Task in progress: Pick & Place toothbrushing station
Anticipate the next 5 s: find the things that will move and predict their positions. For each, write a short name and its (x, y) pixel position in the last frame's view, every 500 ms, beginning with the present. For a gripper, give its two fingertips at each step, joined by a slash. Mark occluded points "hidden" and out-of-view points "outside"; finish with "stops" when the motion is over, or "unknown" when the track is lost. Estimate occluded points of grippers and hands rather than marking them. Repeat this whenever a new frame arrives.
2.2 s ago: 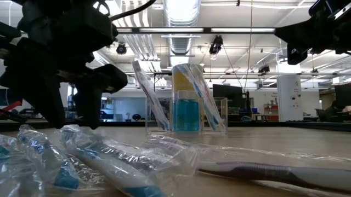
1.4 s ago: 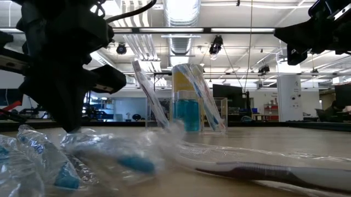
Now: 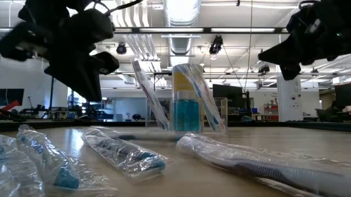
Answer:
wrapped blue toothbrush: (140, 137) (140, 137) (141, 137) (142, 137) (142, 138) (132, 121) (156, 24) (165, 7) (164, 13) (153, 15) (150, 14)
robot's left gripper: (100, 90)/(96, 90) (99, 33)/(90, 27) (78, 27)/(78, 27) (73, 25)/(73, 24) (73, 25)/(73, 25) (74, 25)/(73, 25) (74, 25)/(73, 24) (79, 14)/(79, 14) (108, 21)/(102, 13) (133, 4)/outside (151, 2)/outside
robot's right gripper: (258, 57)/(258, 57) (222, 52)/(222, 56) (175, 73)/(177, 80) (147, 109)/(152, 114) (149, 150)/(154, 150) (155, 140)/(155, 140) (133, 13)/(133, 14) outside (160, 20)/(160, 20) (151, 19)/(152, 20) (151, 19)/(152, 20)

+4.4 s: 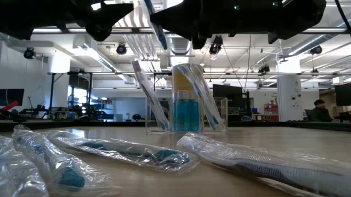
wrapped blue toothbrush: (153, 15) (151, 14) (148, 12) (146, 11) (108, 18) (80, 24) (85, 30) (91, 36) (124, 51) (152, 62) (160, 81)
robot's left gripper: (128, 4)/outside (149, 2)/outside outside outside outside (78, 5)/(77, 4) (81, 14)/(80, 13) (91, 32)/(91, 31) (126, 35)/(126, 34) (153, 47)/(154, 46) (161, 70)/(161, 69)
robot's right gripper: (151, 19)/(152, 19) (151, 19)/(152, 20) (151, 16)/(152, 18) (150, 14)/(152, 20) (179, 6)/(179, 14) outside (265, 17)/(265, 17) (268, 30)/(268, 30) stops

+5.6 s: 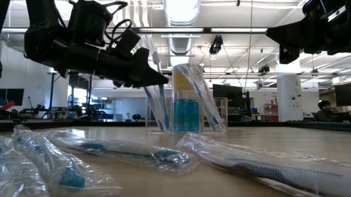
robot's left gripper: (161, 77)/(163, 76) (149, 69)/(153, 65) (137, 49)/(139, 43) (151, 40)/(151, 39) (164, 59)/(164, 59) (150, 59)/(150, 59) (137, 24)/(137, 23) outside outside (65, 27)/(65, 27) (63, 33)/(62, 33)

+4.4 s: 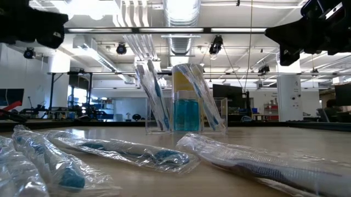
wrapped purple toothbrush: (266, 167) (266, 167) (266, 167) (266, 167) (266, 167) (267, 167) (265, 165) (260, 162) (267, 33) hidden hidden
robot's left gripper: (65, 21)/(65, 21) (62, 33)/(62, 33) (63, 34)/(62, 34) (63, 34)/(62, 34) (61, 34)/(60, 33) (52, 35)/(51, 34) (51, 36)/(50, 36) (52, 36)/(50, 36) (52, 36)/(51, 36) (57, 30)/(56, 29) (56, 36)/(55, 35)
robot's right gripper: (265, 32)/(265, 32) (263, 35)/(262, 36) (250, 40)/(250, 40) (244, 19)/(244, 19) (226, 39)/(228, 43) (218, 116)/(254, 125) outside/(265, 187) (257, 195)/(258, 193) (196, 20)/(197, 21) outside outside

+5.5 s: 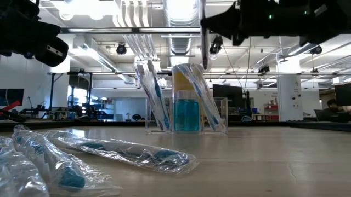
wrapped purple toothbrush: (204, 30) (215, 61) (212, 80) (212, 87) (212, 92) (212, 96) stops
robot's left gripper: (56, 37)/(55, 36) (61, 37)/(60, 37) (64, 39)/(63, 38) (64, 39)/(63, 38) (65, 40)/(64, 39) (65, 40)/(64, 39) (66, 40)/(65, 39) (74, 45)/(74, 45) (73, 45)/(73, 44) (73, 45)/(73, 44) (71, 43)/(70, 43)
robot's right gripper: (199, 23)/(200, 23) (211, 54)/(211, 54) (206, 71)/(207, 71) (206, 78)/(207, 79) (206, 90)/(208, 90) (206, 72)/(210, 76) (220, 63)/(223, 68) (232, 38)/(232, 39) (236, 20)/(236, 20) (237, 22)/(237, 22) (244, 18)/(244, 18)

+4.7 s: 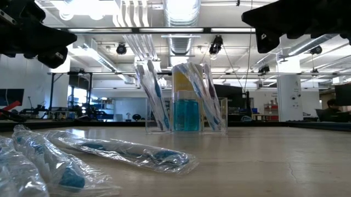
wrapped blue toothbrush: (123, 151) (123, 151) (123, 151) (123, 151) (123, 151) (123, 151) (123, 151) (123, 151) (134, 148) (147, 144) (125, 64)
robot's left gripper: (72, 44)/(72, 44) (62, 39)/(62, 39) (60, 29)/(58, 28) (57, 36)/(56, 36) (52, 29)/(52, 28) (51, 37)/(48, 35) (49, 37)/(47, 35) (43, 36)/(40, 34) (43, 37)/(40, 35) (42, 34)/(41, 34) (42, 11)/(41, 10)
robot's right gripper: (241, 18)/(241, 18) (244, 22)/(244, 22) (220, 27)/(220, 27) (218, 15)/(218, 15) (195, 2)/(195, 8) (158, 48)/(171, 61) (111, 87)/(135, 95) (123, 141)/(144, 136) (144, 169)/(160, 159) (169, 170)/(170, 169) (152, 90)/(152, 90)

